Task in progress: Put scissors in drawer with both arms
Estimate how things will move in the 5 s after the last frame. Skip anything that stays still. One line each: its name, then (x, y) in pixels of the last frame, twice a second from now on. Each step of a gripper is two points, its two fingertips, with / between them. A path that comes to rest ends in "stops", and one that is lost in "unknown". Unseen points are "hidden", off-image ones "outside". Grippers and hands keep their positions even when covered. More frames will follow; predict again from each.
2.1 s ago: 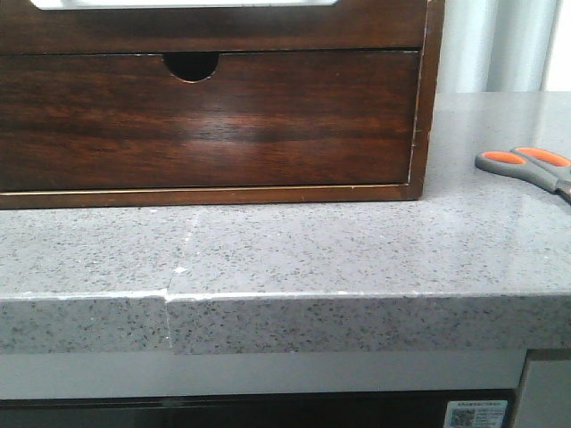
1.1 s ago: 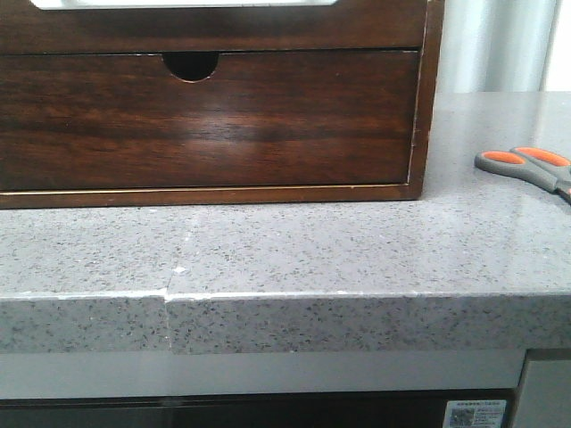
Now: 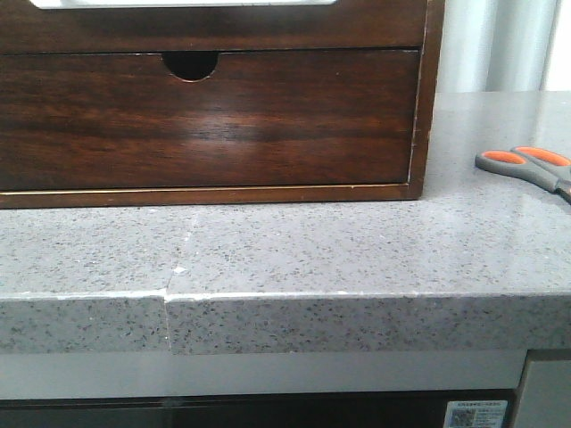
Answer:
wooden drawer with white handle: (205, 23) (205, 23) (205, 23) (205, 23) (205, 23) (205, 23) (205, 23) (205, 23) (206, 22) (211, 21) (224, 22)
left gripper: outside outside outside outside outside (59, 3)/(59, 0) (115, 15)/(112, 0) (124, 9)/(120, 0) (117, 2)/(115, 0) (109, 0)/(109, 0) outside

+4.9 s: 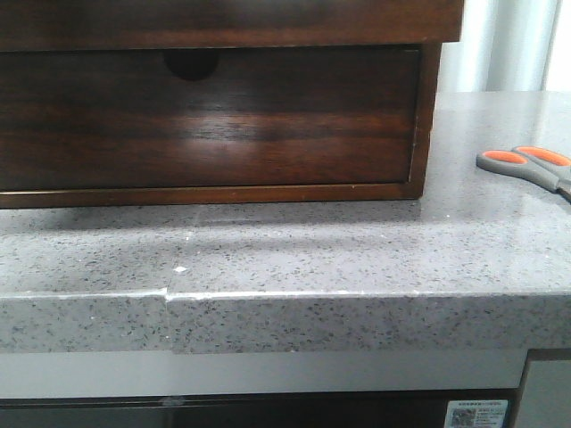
grey and orange scissors: (541, 171) (541, 171) (541, 171) (541, 171) (541, 171) (541, 171) (541, 171) (541, 171) (541, 171) (541, 171) (543, 138)
wooden drawer with white handle: (221, 21) (236, 24) (244, 28) (248, 37) stops
right gripper: outside outside outside outside outside outside (567, 147)/(569, 147) (527, 157)/(569, 155) (530, 180)/(569, 177) (544, 199)/(569, 192) (563, 164)/(569, 158)

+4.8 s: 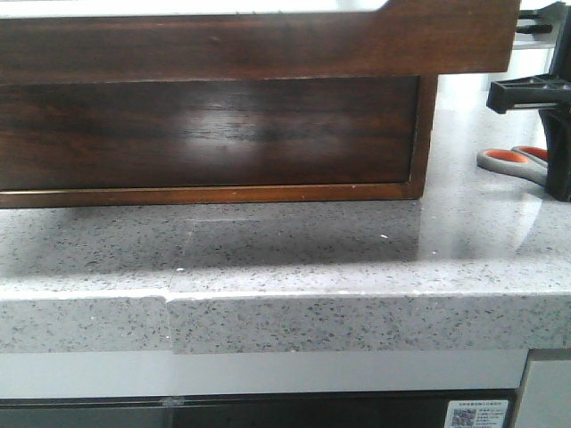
grey and orange scissors: (541, 170) (546, 90) hidden hidden hidden hidden hidden hidden hidden hidden hidden
right gripper: (558, 198)/(569, 192) (569, 112)/(569, 107) outside outside outside outside outside outside outside outside outside

